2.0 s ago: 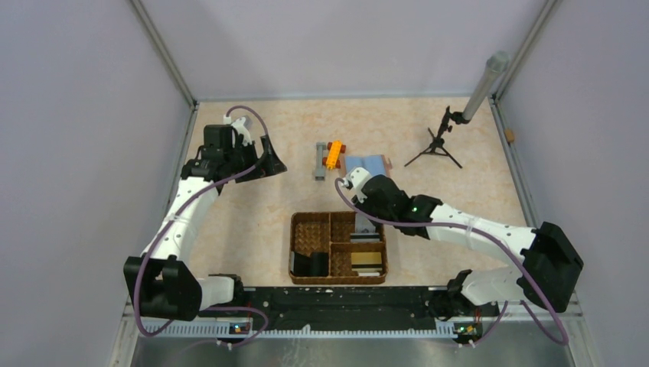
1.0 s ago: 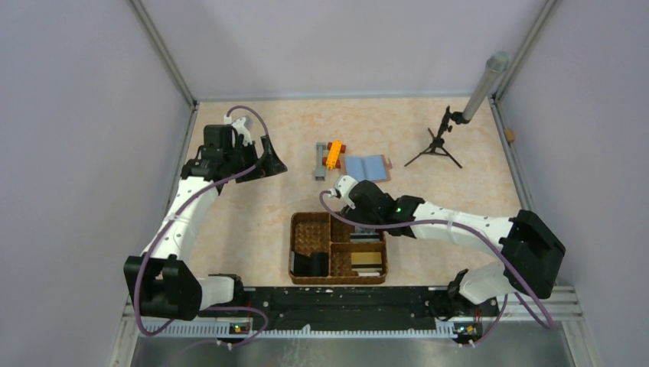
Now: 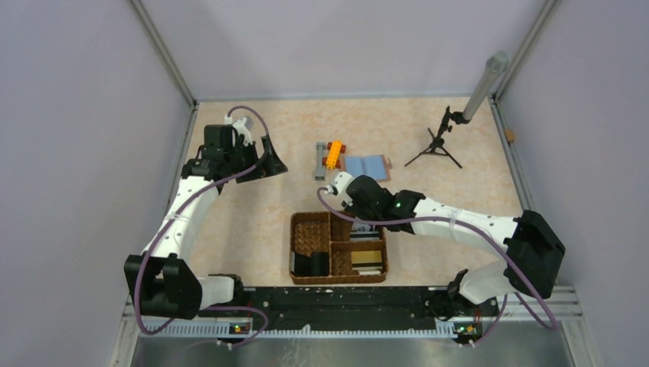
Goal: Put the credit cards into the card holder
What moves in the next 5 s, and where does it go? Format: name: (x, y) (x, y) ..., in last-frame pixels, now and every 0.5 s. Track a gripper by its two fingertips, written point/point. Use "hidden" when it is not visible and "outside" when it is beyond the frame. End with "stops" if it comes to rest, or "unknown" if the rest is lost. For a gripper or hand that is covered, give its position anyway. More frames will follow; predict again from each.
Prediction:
silver credit card: (364, 223) (364, 223) (364, 223) (364, 223) (364, 223) (364, 223) (364, 223) (364, 222) (362, 219) (356, 210) (349, 218)
robot's left gripper: (262, 175)/(285, 169) (263, 175)/(286, 169) (263, 175)/(287, 169) (264, 176)/(287, 170) (264, 176)/(288, 170) (264, 176)/(288, 171) (264, 176)/(288, 171) (264, 176)/(288, 171) (266, 176)/(289, 171) (299, 184)/(318, 192) (327, 209)/(336, 224)
robot's right gripper: (363, 210)/(366, 205) (360, 215)/(366, 204) (348, 216)/(354, 206) (350, 222)/(355, 211) (349, 220)/(353, 209) (350, 220)/(354, 210) (352, 219)/(354, 214) (353, 218)/(353, 218) (350, 215)/(350, 215) (347, 199)/(347, 199) (339, 210)/(339, 210)

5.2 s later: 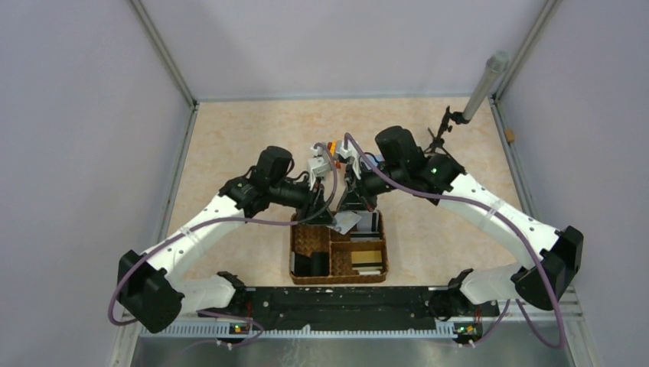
silver credit card: (345, 222) (354, 238) (365, 260) (365, 261) (365, 261) (365, 261) (365, 261) (365, 262) (365, 265) stops
robot's left gripper: (335, 219)/(336, 223) (337, 221)/(337, 221) (335, 203)/(335, 203) (315, 203)/(333, 204) (286, 202)/(307, 198) (276, 198)/(299, 197) stops
robot's right gripper: (337, 208)/(337, 208) (342, 194)/(352, 176) (350, 197)/(363, 184) (350, 247)/(362, 232) (353, 274)/(364, 257) (356, 285)/(366, 270) (360, 284)/(368, 272) (360, 281)/(367, 271) (363, 276)/(366, 273) (363, 268)/(363, 267) (364, 250)/(364, 250)

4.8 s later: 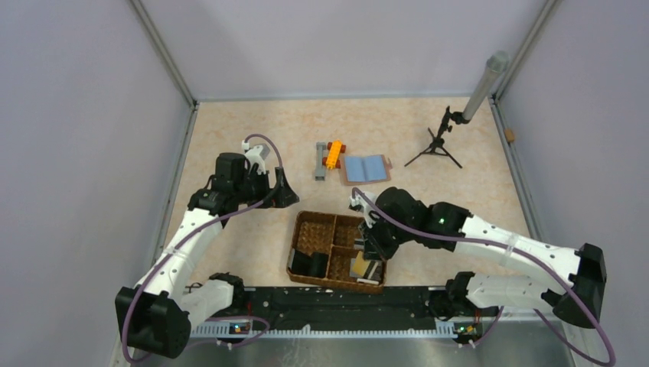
gold credit card: (366, 266) (365, 248) (348, 249) (345, 237) (345, 221) (344, 205) (346, 193) (354, 174) (363, 168) (372, 162) (371, 164)
robot's left gripper: (274, 199)/(297, 198) (287, 197)/(306, 201) (327, 222)/(335, 235) (340, 247)/(340, 249) (348, 227)/(348, 227) (349, 205)/(349, 205) (348, 203)/(348, 203) (337, 183)/(353, 185) (330, 171)/(347, 163) (335, 170)/(350, 165) (337, 173)/(350, 168)
robot's right gripper: (364, 256)/(364, 256) (365, 239)/(365, 239) (348, 234)/(348, 234) (344, 230)/(344, 230) (346, 211)/(356, 195) (347, 201)/(357, 192) (348, 190)/(349, 188) (364, 157)/(364, 157) (376, 158)/(376, 158) stops

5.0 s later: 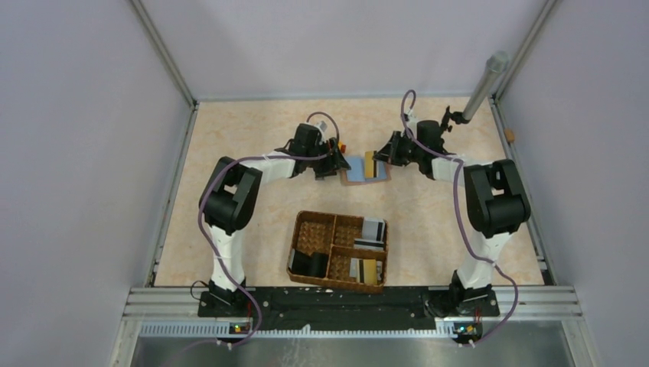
robot's right gripper: (374, 157)/(374, 157) (373, 159)/(373, 159) (372, 161)/(372, 161) (372, 162)/(372, 162) (371, 161)/(371, 161) (369, 162)/(369, 162) (368, 163)/(368, 163) (366, 163)/(366, 163) (360, 164)/(361, 164) (359, 163)/(366, 164) (360, 165)/(369, 166)

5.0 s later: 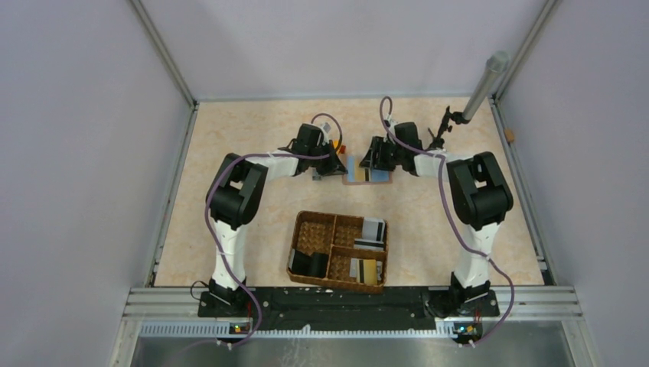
robot's left gripper: (347, 171)/(347, 171) (347, 171)/(349, 170) (340, 171)/(352, 167) (320, 164)/(339, 161) (297, 196)/(318, 193) (284, 223)/(307, 220) (284, 228)/(304, 225) stops
robot's right gripper: (360, 166)/(369, 167) (350, 169)/(359, 170) (352, 157)/(369, 158) (360, 170)/(378, 161) (364, 213)/(381, 202) (370, 228)/(388, 219) (373, 226)/(390, 217) (375, 224)/(391, 216) (376, 220)/(389, 213) (377, 216)/(385, 212) (381, 214)/(382, 214)

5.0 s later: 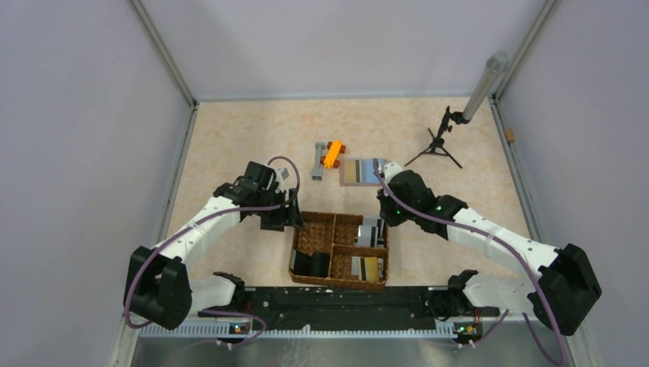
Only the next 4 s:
silver credit card: (373, 228) (373, 228) (373, 227) (371, 223) (369, 218) (363, 214) (354, 214) (347, 216) (341, 219)
robot's left gripper: (285, 229)/(304, 227) (285, 229)/(304, 227) (286, 230)/(303, 228) (287, 231)/(303, 229) (287, 232)/(303, 230) (287, 232)/(303, 230) (285, 214)/(303, 215) (321, 206)/(335, 219) (340, 221)/(340, 221)
robot's right gripper: (381, 214)/(382, 214) (370, 224)/(386, 212) (376, 221)/(391, 211) (379, 216)/(388, 210) (380, 211)/(381, 210) (372, 211)/(372, 211) (362, 209)/(362, 209) (354, 207)/(354, 207) (351, 209)/(351, 209)

